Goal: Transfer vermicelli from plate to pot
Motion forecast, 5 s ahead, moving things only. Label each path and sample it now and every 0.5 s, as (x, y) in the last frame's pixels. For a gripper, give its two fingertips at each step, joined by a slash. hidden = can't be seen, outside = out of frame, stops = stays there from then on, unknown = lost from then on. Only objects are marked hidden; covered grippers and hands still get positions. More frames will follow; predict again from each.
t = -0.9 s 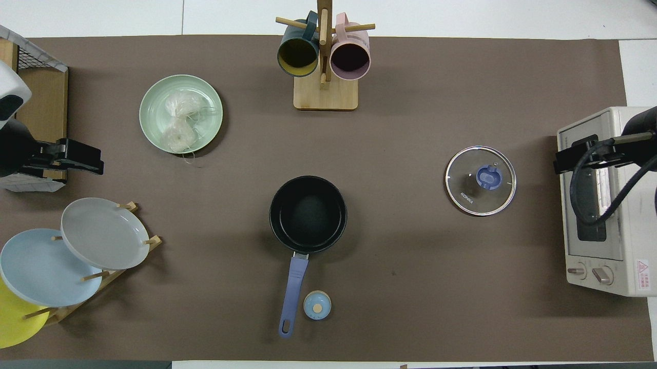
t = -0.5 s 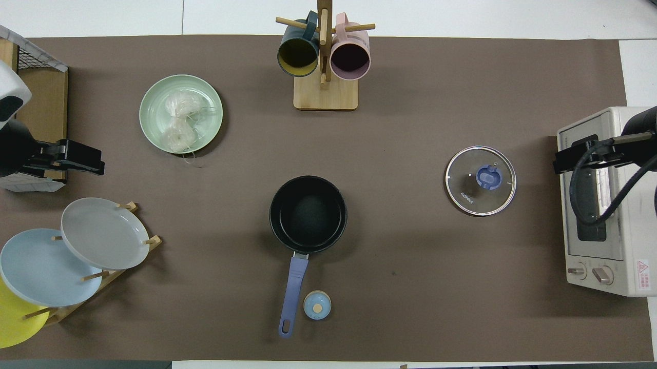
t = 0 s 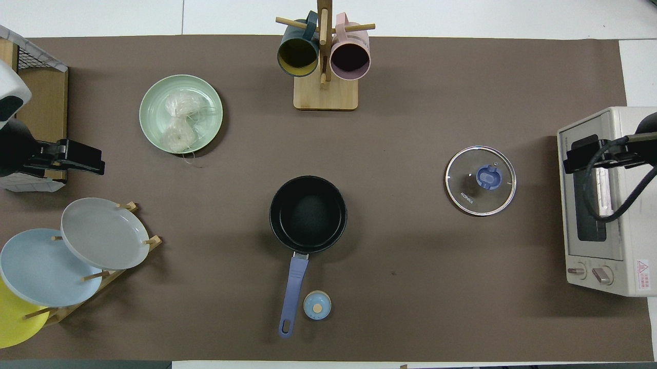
white vermicelli bundle: (182, 119) (182, 119) (182, 119) (182, 119) (182, 119) (178, 118) (167, 114) (167, 122) (258, 190) (299, 212) (314, 218)
glass lid with blue knob: (480, 181) (480, 181) (480, 181) (480, 181) (480, 181) (480, 181) (480, 181) (482, 178) (506, 167) stops
robot's left gripper: (97, 166)/(40, 168) (119, 147)/(67, 149) (166, 126)/(125, 125) (195, 126)/(160, 121) (202, 127)/(168, 121) (193, 127)/(173, 123) (170, 121)/(162, 120) (171, 128)/(163, 130) (281, 206)/(272, 207) (316, 229)/(308, 230) (314, 216)/(307, 217)
robot's right gripper: (626, 162)/(570, 166) (573, 156)/(523, 162) (512, 151)/(473, 156) (501, 165)/(464, 170) (502, 170)/(467, 176) (501, 171)/(470, 177) (495, 172)/(472, 177) (501, 166)/(476, 171) (532, 153)/(501, 161) (530, 155)/(499, 164) (524, 156)/(494, 164)

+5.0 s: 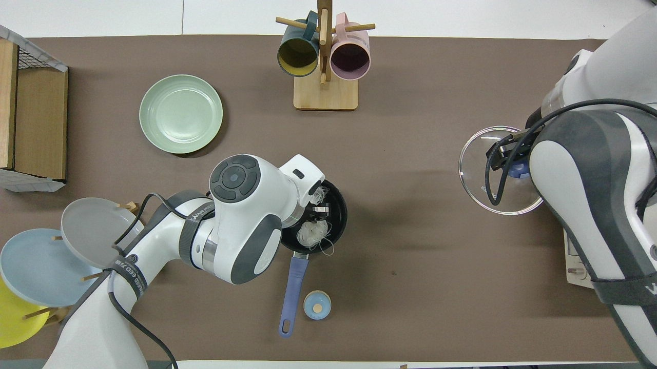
glass lid with blue knob: (502, 170) (412, 174) (335, 192) hidden hidden hidden hidden hidden (308, 213) stops
robot's left gripper: (313, 216)/(306, 217) (270, 183)/(230, 186) (149, 160)/(103, 164) (147, 165)/(99, 168) (102, 171)/(45, 173) (101, 173)/(44, 175) (96, 163)/(40, 165) stops
robot's right gripper: (523, 156)/(492, 164) (443, 154)/(411, 157) (341, 195)/(310, 193) (322, 210)/(294, 208) (323, 208)/(295, 206) (322, 209)/(295, 207) (323, 209)/(295, 206) (324, 207)/(295, 204) (370, 165)/(326, 159) (513, 144)/(459, 141) (609, 156)/(550, 155)

